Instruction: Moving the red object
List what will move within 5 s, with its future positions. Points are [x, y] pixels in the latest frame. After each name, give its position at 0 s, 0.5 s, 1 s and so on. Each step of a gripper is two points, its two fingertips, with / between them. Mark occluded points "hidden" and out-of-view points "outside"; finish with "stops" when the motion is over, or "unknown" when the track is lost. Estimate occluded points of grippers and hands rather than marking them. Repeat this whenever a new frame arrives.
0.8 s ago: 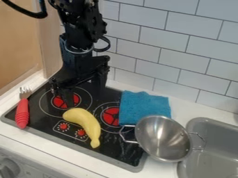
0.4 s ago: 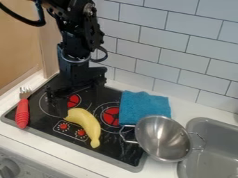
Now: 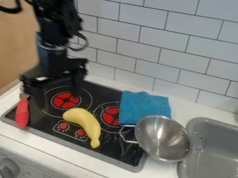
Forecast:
fork with red handle: [23, 109] [23, 109] [23, 109] [23, 109] [23, 109] [24, 109] [28, 108] [36, 103] [45, 94] [55, 85] [64, 80]
black robot gripper: [41, 108]/[76, 97] [15, 107]/[46, 98] [1, 107]/[29, 100] [2, 108]/[32, 102] [3, 109]/[36, 104] [10, 113]/[40, 107] [20, 114]/[41, 109] [28, 108]/[43, 103] [37, 101]/[49, 94] [46, 94]/[56, 85] [55, 89]/[63, 80]

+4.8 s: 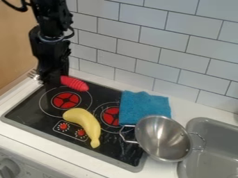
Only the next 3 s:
fork with red handle: [60, 80] [69, 80] [78, 79] [85, 80] [84, 83] stops
black robot gripper: [51, 89]/[59, 80] [62, 88]/[69, 79] [72, 87]/[79, 78] [80, 87]/[86, 78] [80, 89]/[86, 81] [78, 91]/[89, 76] [75, 83]/[87, 68]

